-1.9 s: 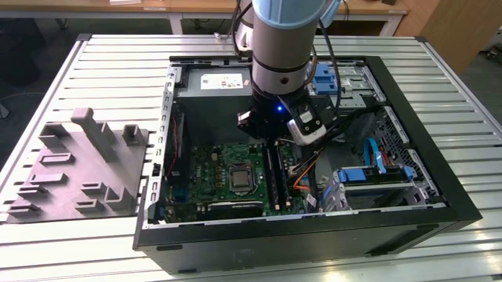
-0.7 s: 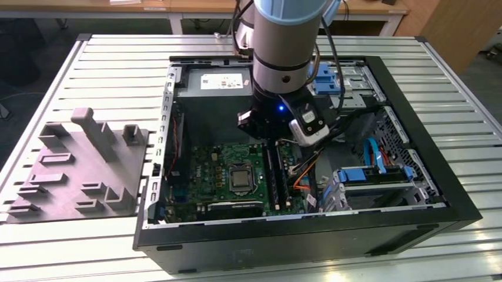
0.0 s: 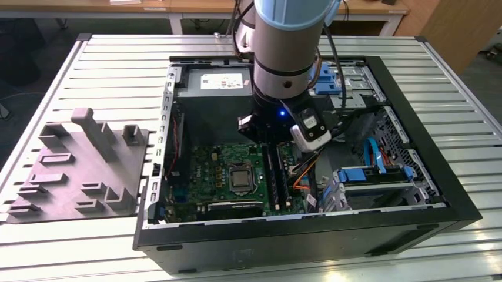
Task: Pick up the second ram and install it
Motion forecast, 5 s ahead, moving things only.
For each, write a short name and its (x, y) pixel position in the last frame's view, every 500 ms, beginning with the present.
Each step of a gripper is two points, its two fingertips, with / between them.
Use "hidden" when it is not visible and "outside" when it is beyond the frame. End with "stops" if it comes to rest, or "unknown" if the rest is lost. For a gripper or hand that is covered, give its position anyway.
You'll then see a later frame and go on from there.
gripper: (273, 153)/(273, 153) (274, 157)/(274, 157) (275, 161)/(275, 161) (275, 165)/(275, 165) (276, 169)/(276, 169) (277, 173)/(277, 173) (277, 174)/(277, 174) (277, 176)/(277, 176) (277, 178)/(277, 178) stops

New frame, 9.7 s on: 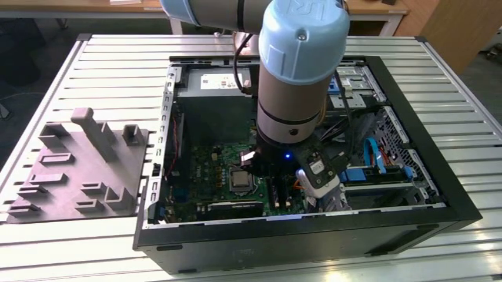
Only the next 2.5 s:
gripper: (277, 185)/(277, 185) (277, 185)/(277, 185) (278, 182)/(277, 182) (279, 177)/(279, 177) (279, 174)/(279, 174) (279, 170)/(278, 170)

